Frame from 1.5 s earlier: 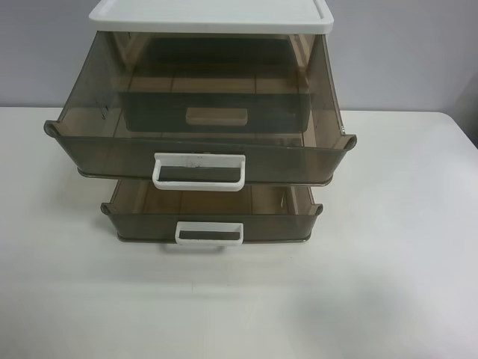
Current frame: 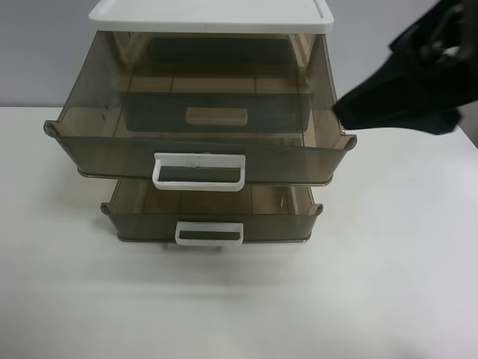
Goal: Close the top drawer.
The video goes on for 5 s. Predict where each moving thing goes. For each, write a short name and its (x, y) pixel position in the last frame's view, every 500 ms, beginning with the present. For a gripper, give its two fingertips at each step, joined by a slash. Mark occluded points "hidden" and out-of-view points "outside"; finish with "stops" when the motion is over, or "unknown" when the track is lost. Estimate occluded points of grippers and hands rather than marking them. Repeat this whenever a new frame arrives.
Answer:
translucent brown drawer with white handle: (203, 109) hidden hidden (205, 104) (211, 79) (210, 64) (211, 58) stops
black robot gripper: (334, 108)/(345, 127) (224, 234)/(241, 243) (114, 358)/(136, 358) (133, 305)/(152, 313) (153, 208)/(171, 218) (167, 143)/(183, 155) (171, 108)/(185, 123) (229, 73)/(241, 88) (409, 46)/(422, 73) outside outside

